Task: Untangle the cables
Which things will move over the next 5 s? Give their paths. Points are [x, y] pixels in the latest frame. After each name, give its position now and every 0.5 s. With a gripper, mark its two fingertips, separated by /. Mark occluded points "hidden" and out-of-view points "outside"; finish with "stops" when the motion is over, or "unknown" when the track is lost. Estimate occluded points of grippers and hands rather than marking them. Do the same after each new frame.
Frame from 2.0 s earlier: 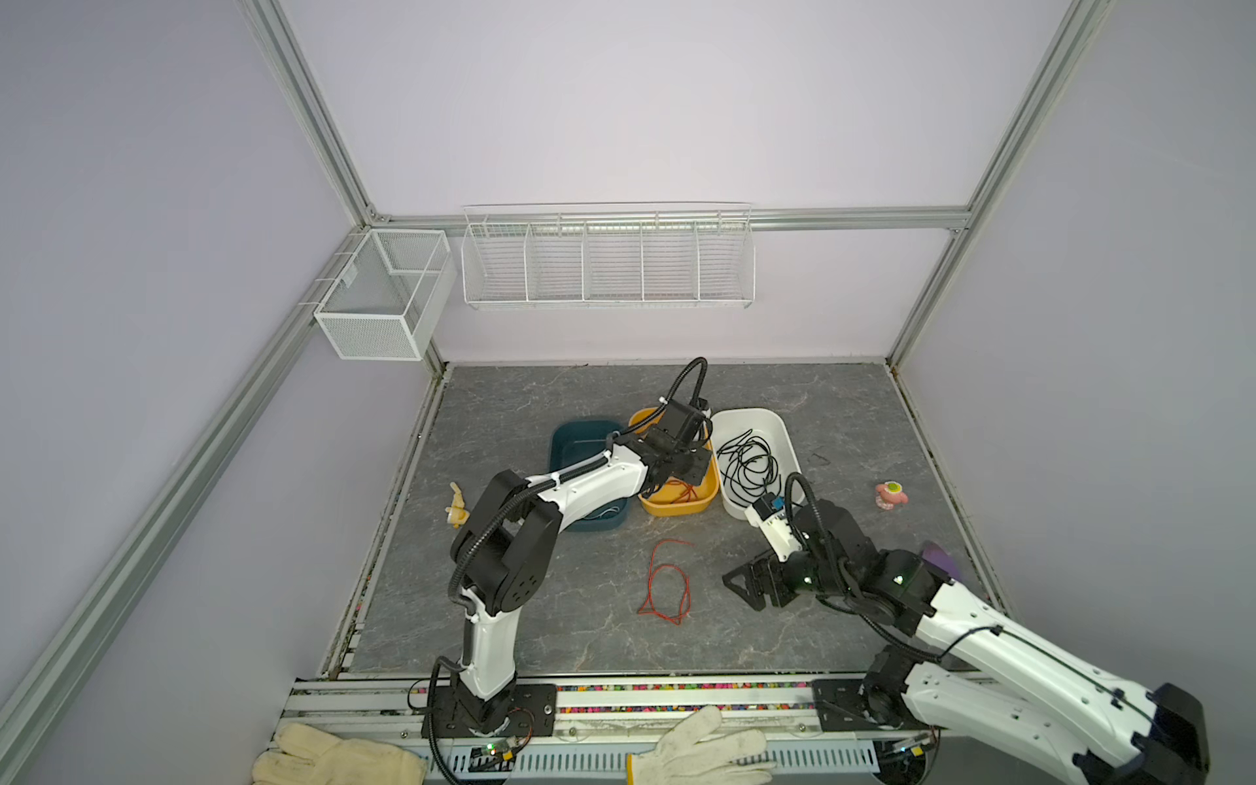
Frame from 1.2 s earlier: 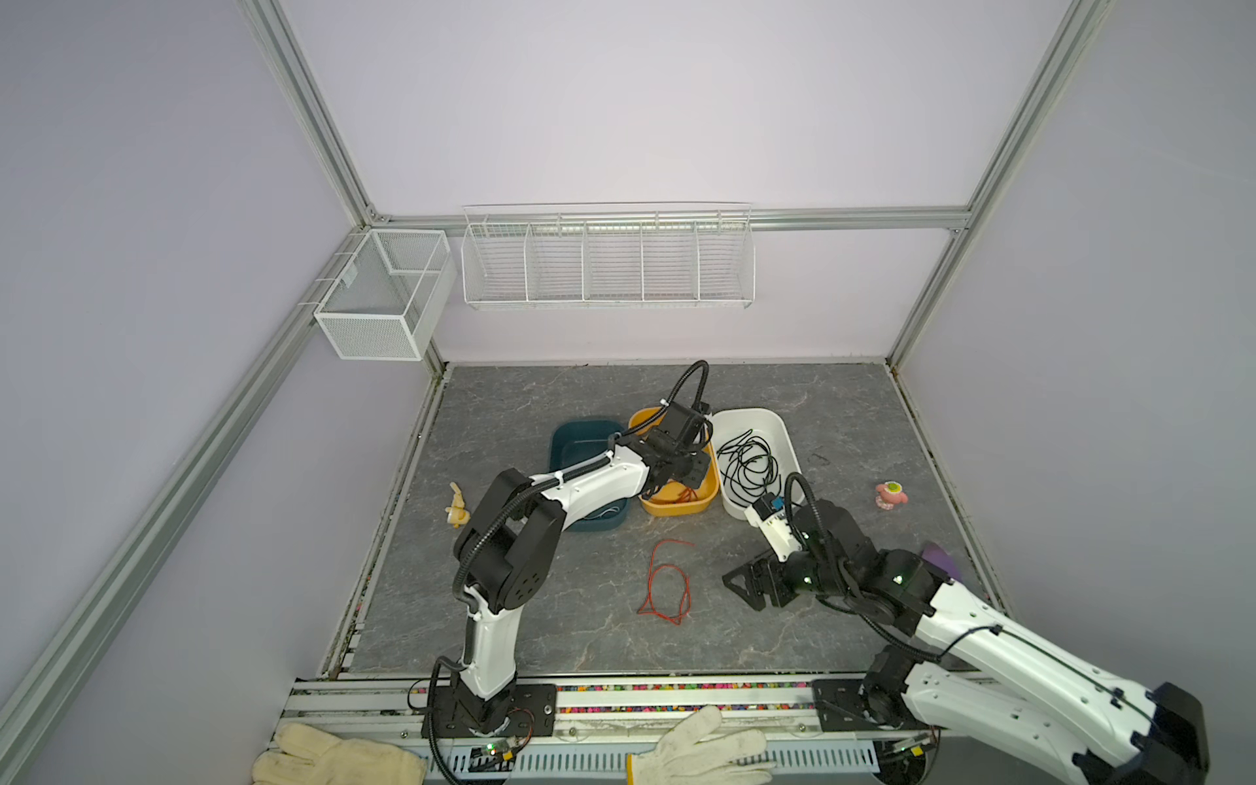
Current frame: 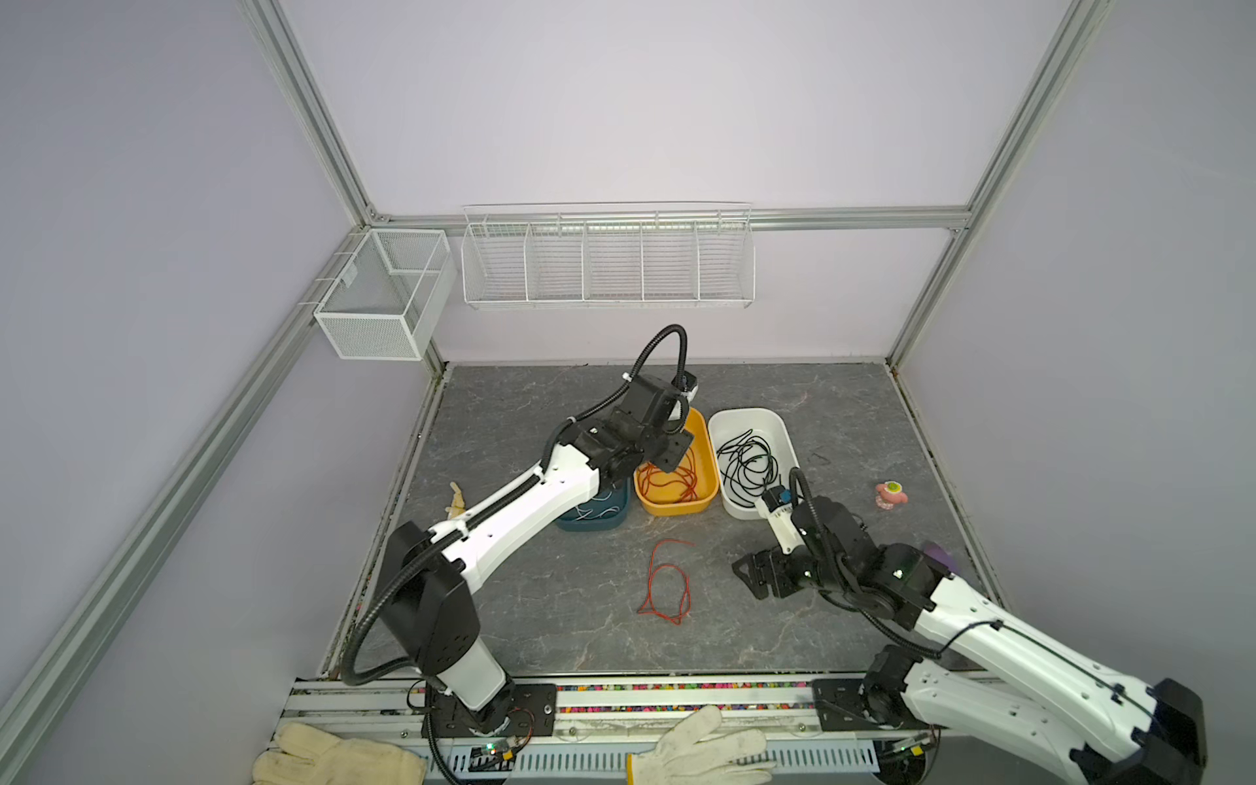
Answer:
red cable: [665, 583] [665, 583] [665, 583] [665, 583] [665, 583] [665, 583] [665, 583] [668, 583] [673, 581] [686, 574] [699, 559]
robot's left gripper: [660, 423]/[686, 441] [617, 484]/[649, 513] [592, 529]/[631, 568] stops
robot's right gripper: [734, 568]/[770, 553] [723, 578]/[758, 562] [696, 612]/[726, 583] [673, 629]/[704, 592] [661, 637]/[693, 594] [663, 631]/[678, 609] [664, 628]/[673, 616] [669, 621]/[670, 619] [677, 605]/[679, 603] [694, 597]/[696, 595] [711, 582]/[712, 580]

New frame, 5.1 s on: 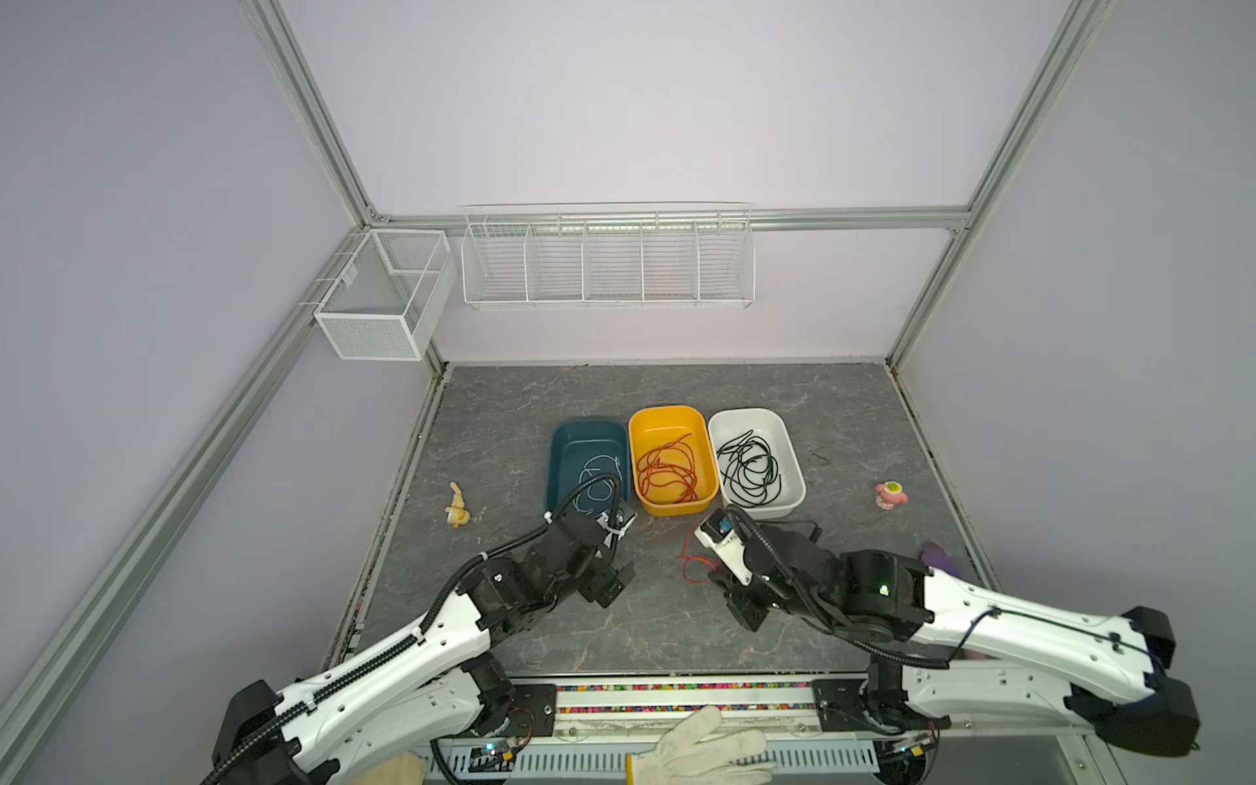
red cable: [701, 557] [696, 511] [687, 481] [681, 475] stops
robot's right gripper: [711, 577]/[712, 575] [713, 519]/[715, 518] [698, 483]/[699, 481] [681, 469]/[682, 468] [675, 459]/[677, 459] [675, 471]/[677, 470] [677, 481]/[678, 481] [678, 485]/[680, 485] [678, 487]/[679, 487] [675, 474]/[690, 470] [680, 498]/[711, 489]

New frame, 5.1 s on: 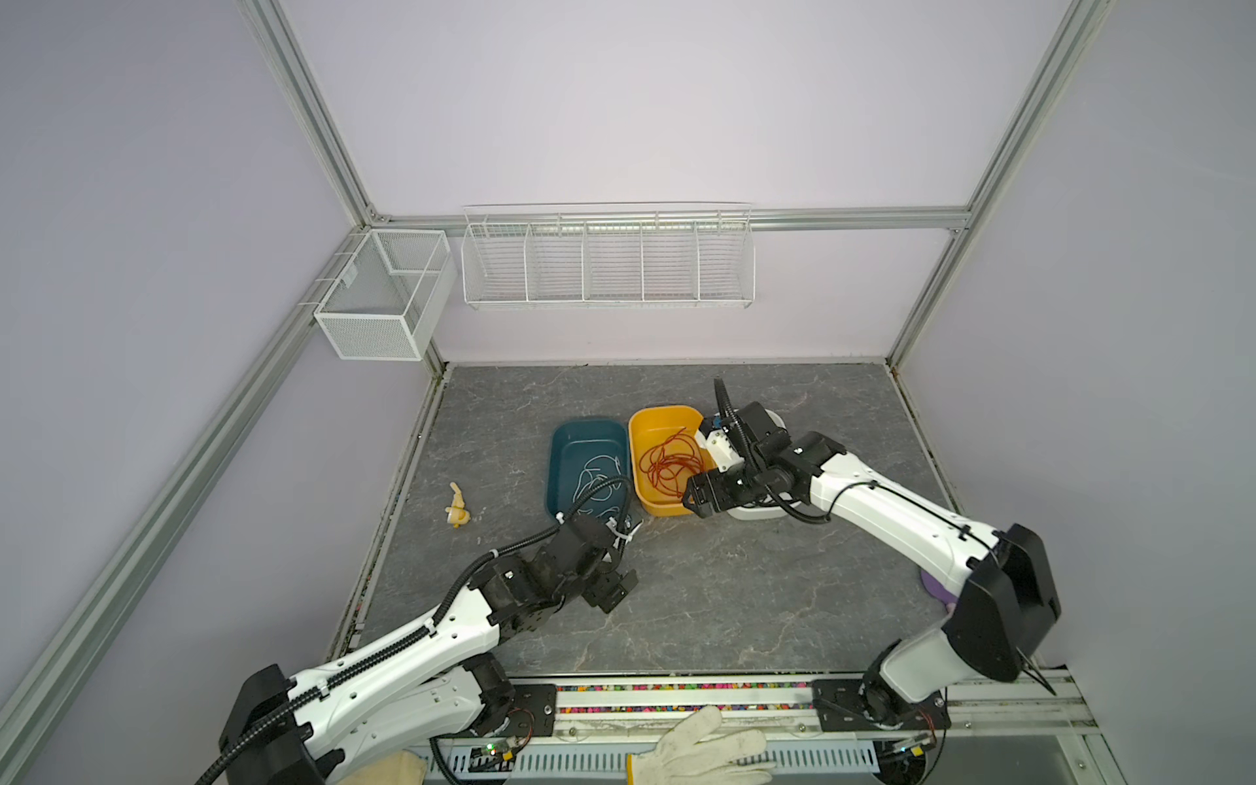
robot's left gripper: [593, 530]/[630, 572] [591, 528]/[629, 570] [587, 516]/[630, 554] [514, 491]/[570, 498] [485, 483]/[539, 473] [463, 480]/[516, 467] [479, 474]/[529, 467] [466, 470]/[515, 459] stops
robot's right gripper: [684, 503]/[720, 491] [729, 490]/[772, 477] [795, 491]/[844, 483] [831, 500]/[883, 500] [826, 492]/[878, 494] [825, 491]/[877, 493] [820, 490]/[871, 492] [822, 483]/[872, 489] [844, 464]/[895, 478] [833, 469]/[879, 475] [827, 465]/[872, 469]

